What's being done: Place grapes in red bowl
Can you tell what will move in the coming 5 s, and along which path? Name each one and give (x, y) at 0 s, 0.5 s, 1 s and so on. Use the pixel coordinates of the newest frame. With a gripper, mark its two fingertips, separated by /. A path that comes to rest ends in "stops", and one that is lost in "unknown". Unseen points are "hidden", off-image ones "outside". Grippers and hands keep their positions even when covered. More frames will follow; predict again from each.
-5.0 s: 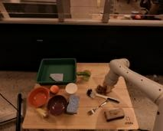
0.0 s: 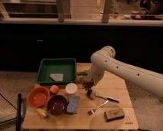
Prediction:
bunch of dark grapes: (88, 85) (85, 86) (83, 86) (80, 86) (78, 87) (76, 87) (73, 88) (71, 88) (68, 88) (66, 89) (63, 89)
robot's right gripper: (93, 84)/(92, 83) (91, 84)/(90, 83) (89, 84)/(88, 83) (86, 84)/(85, 83) (84, 83)/(83, 83) (81, 84)/(80, 83) (78, 84)/(77, 84) (75, 85)/(74, 84) (72, 85)/(71, 85) (70, 86)/(69, 85) (66, 87)/(65, 87)

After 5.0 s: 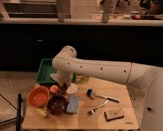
bunch of dark grapes: (63, 89) (61, 90) (59, 90) (56, 91) (54, 91) (52, 91) (49, 92) (47, 92) (45, 93) stops
robot's right gripper: (66, 87)/(65, 87) (61, 89)/(60, 88) (58, 89)/(57, 89) (55, 90)/(54, 90) (53, 89)/(52, 89) (52, 89)/(50, 89) (50, 89)/(48, 89) (47, 90)/(46, 90) (46, 91)/(45, 91) (46, 91)/(45, 92) (47, 92)/(45, 93)

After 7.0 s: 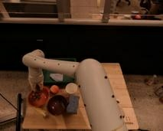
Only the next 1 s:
bunch of dark grapes: (36, 94) (36, 93) (39, 97)
robot's right gripper: (42, 91)/(33, 93) (46, 90)/(28, 93) (47, 89)/(28, 92)

